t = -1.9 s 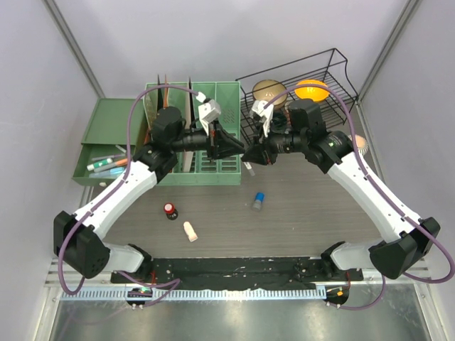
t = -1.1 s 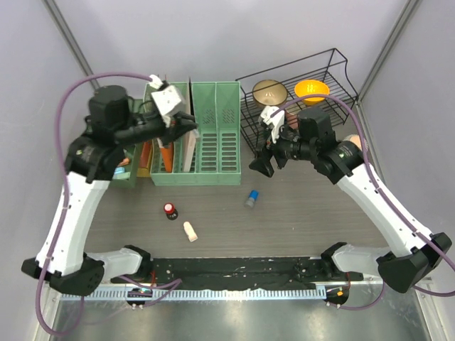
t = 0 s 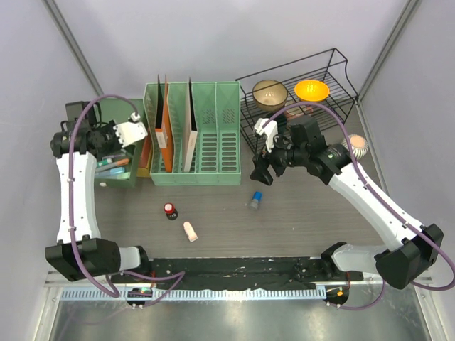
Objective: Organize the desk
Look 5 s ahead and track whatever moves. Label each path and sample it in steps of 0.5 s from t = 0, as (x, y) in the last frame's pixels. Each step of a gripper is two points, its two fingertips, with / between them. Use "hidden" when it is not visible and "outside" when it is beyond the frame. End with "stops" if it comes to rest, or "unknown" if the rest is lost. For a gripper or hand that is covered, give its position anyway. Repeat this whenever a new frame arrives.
robot's left gripper: (109, 144)/(109, 146) (109, 140)/(111, 145) (106, 130)/(115, 150) (103, 105)/(125, 129) (114, 128)/(138, 150) (119, 135)/(142, 156) (119, 135)/(143, 156) (120, 136)/(143, 156) stops
robot's right gripper: (251, 176)/(261, 159) (252, 175)/(262, 158) (254, 175)/(266, 159) (279, 164)/(296, 153) (276, 166)/(295, 157) (274, 161)/(291, 151) (272, 154)/(289, 146) (272, 150)/(289, 143) (272, 148)/(288, 141) (272, 148)/(289, 140) (274, 151)/(291, 143)

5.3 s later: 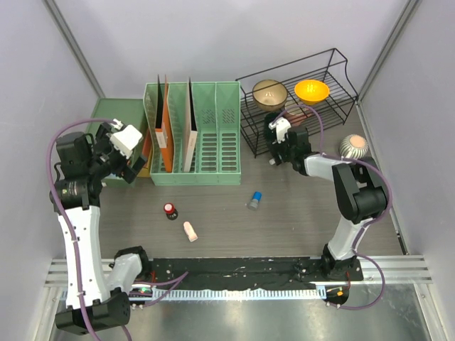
green and white glue stick: (279, 157) (285, 164) (292, 171) (300, 178) (308, 186) (313, 190) (314, 190) (315, 188) (317, 184) (319, 182) (304, 168)
robot's left gripper: (120, 140)/(143, 161) (120, 140)/(143, 162) (120, 142)/(143, 164) (121, 145)/(143, 166) (121, 146)/(143, 168) (121, 147)/(143, 169) (121, 148)/(144, 170) (121, 148)/(144, 170) (121, 148)/(144, 170) (122, 148)/(144, 170) (147, 155)/(164, 180)
robot's right gripper: (276, 155)/(292, 145) (280, 159)/(296, 148) (278, 161)/(295, 157) (289, 171)/(306, 169) (301, 183)/(319, 181) (302, 195)/(320, 194) (305, 197)/(320, 195) (309, 194)/(322, 192) (311, 193)/(320, 190) (316, 191)/(321, 189) (309, 178)/(313, 176)

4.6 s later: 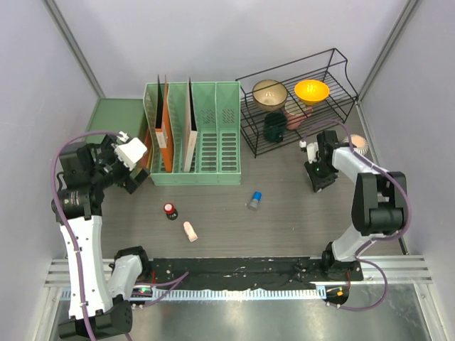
green and white glue stick: (320, 182) (291, 167) (240, 161) (225, 172) (223, 174) (222, 175) (222, 176) (222, 177) (221, 180) (221, 182) (206, 177)
robot's left gripper: (124, 149)/(146, 171) (154, 156)/(168, 181) (194, 157)/(202, 185) (212, 153)/(220, 179) (221, 161)/(223, 185) (224, 170)/(224, 178) (224, 170)/(224, 180) (223, 173)/(223, 180) (221, 179)/(220, 186) (219, 181)/(219, 188) (215, 179)/(215, 185)
robot's right gripper: (316, 190)/(320, 189) (304, 174)/(307, 172) (249, 173)/(251, 168) (236, 183)/(237, 178) (233, 185)/(235, 180) (233, 186)/(234, 181) (233, 186)/(234, 181) (233, 187)/(234, 182) (234, 188)/(235, 183) (234, 188)/(235, 183) (235, 190)/(239, 171)

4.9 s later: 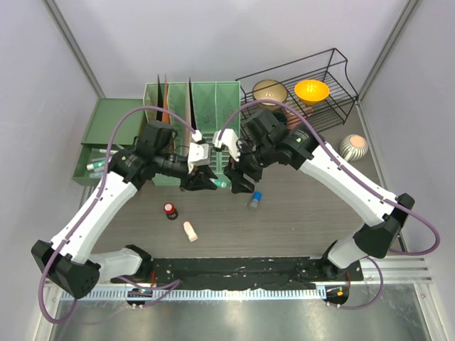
green and white glue stick: (221, 183) (169, 161) (131, 150) (119, 153) (117, 154) (120, 159) stops
robot's left gripper: (218, 181)/(218, 187) (167, 153)/(169, 159) (114, 151)/(118, 155) (111, 154)/(114, 158) (109, 156)/(112, 159) (109, 150)/(118, 157) (103, 142)/(120, 153) (89, 151)/(111, 169) (96, 188)/(121, 201) (91, 194)/(117, 202) (90, 192)/(115, 199)
robot's right gripper: (233, 190)/(237, 172) (243, 191)/(248, 172) (249, 192)/(254, 175) (249, 190)/(255, 172) (250, 187)/(256, 169) (250, 188)/(256, 170) (243, 179)/(250, 161) (237, 170)/(245, 153) (239, 169)/(248, 152) (240, 168)/(248, 152) (217, 130)/(226, 112)

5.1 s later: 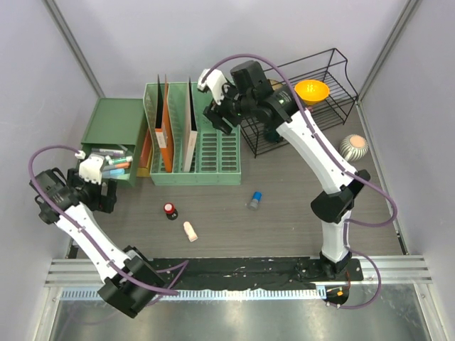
green and white glue stick: (121, 161) (121, 161) (121, 161) (121, 161) (122, 157) (122, 155) (124, 151) hidden hidden hidden hidden
green drawer with markers: (106, 164) (106, 164) (106, 164) (106, 164) (107, 161) (108, 158) (109, 153) (110, 148) (112, 143) (113, 139) (114, 135)
robot's left gripper: (90, 192)/(116, 198) (93, 190)/(115, 193) (94, 186)/(111, 188) (101, 186)/(111, 188) (104, 183)/(108, 184) (102, 179)/(106, 179) (105, 173)/(109, 173) (102, 163)/(106, 163) (103, 159)/(108, 159) (106, 153)/(112, 154) (108, 153)/(117, 153)
robot's right gripper: (214, 126)/(223, 107) (206, 116)/(216, 96) (209, 121)/(219, 102) (212, 122)/(222, 103) (214, 127)/(224, 108) (215, 129)/(224, 111) (216, 130)/(225, 112) (219, 127)/(229, 108) (225, 133)/(235, 115) (231, 132)/(242, 113) (233, 133)/(244, 114)

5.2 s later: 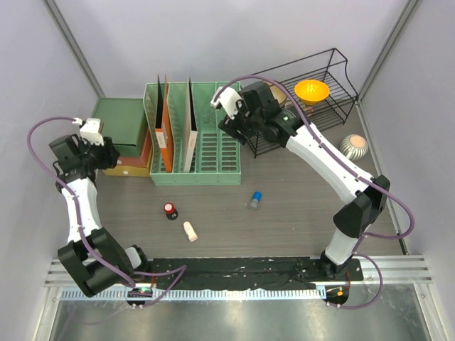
robot's left gripper: (108, 151)/(119, 152) (109, 150)/(124, 151) (101, 146)/(123, 150) (107, 168)/(130, 172) (109, 174)/(131, 177) (111, 168)/(129, 171) (113, 167)/(131, 170) (111, 164)/(126, 167) (114, 162)/(124, 164) stops
robot's right gripper: (233, 134)/(244, 115) (235, 134)/(245, 116) (237, 138)/(248, 120) (246, 148)/(257, 130) (246, 156)/(258, 138) (246, 158)/(257, 140) (246, 159)/(257, 141) (246, 161)/(256, 144) (246, 162)/(256, 144) (246, 164)/(256, 147) (246, 167)/(256, 150)

